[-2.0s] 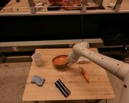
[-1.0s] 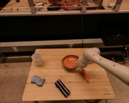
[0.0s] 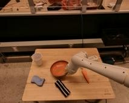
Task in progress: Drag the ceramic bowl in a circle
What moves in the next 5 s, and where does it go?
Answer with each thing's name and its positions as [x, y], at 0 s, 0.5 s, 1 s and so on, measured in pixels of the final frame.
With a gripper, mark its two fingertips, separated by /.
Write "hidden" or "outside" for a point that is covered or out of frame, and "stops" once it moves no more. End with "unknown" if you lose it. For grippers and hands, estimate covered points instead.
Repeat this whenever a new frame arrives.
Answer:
orange ceramic bowl: [60, 69] [57, 65] [55, 61] [58, 59] [65, 59] [69, 62] [70, 69] [60, 71] [55, 67] [54, 61] [59, 57]
robot's right gripper: [66, 76]/[66, 75] [63, 71]/[62, 70] [61, 66]/[60, 65] [66, 63]/[65, 62] [72, 63]/[72, 62] [76, 70]/[75, 69] [76, 77]/[75, 76] [67, 78]/[66, 77] [62, 73]/[62, 72] [61, 65]/[60, 65] [65, 62]/[64, 62]

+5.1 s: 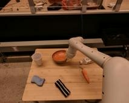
orange ceramic bowl: [60, 57] [70, 56] [73, 61] [67, 66] [60, 70] [56, 70] [55, 64] [57, 59] [66, 57] [72, 59] [71, 65]
orange carrot: [85, 75] [85, 75] [85, 75] [86, 76] [87, 77] stops
robot's right gripper: [67, 62]/[66, 61] [75, 62]/[74, 61] [78, 69]/[77, 68] [78, 76]/[78, 75] [68, 78]/[68, 77] [64, 77]/[63, 76] [63, 68]/[62, 68] [63, 63]/[63, 62] [73, 62]/[72, 61] [79, 65]/[78, 64] [78, 73]/[77, 72]

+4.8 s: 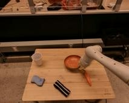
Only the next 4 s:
orange ceramic bowl: [73, 63] [68, 68] [59, 68] [54, 64] [54, 59] [62, 57] [68, 59] [69, 65] [66, 72]
robot's right gripper: [79, 70]/[78, 69] [74, 75]/[74, 74] [64, 75]/[63, 75] [62, 70]/[61, 69] [61, 64]/[60, 63] [68, 62]/[68, 62] [74, 66]/[73, 65] [75, 74]/[75, 73] [71, 80]/[71, 79]

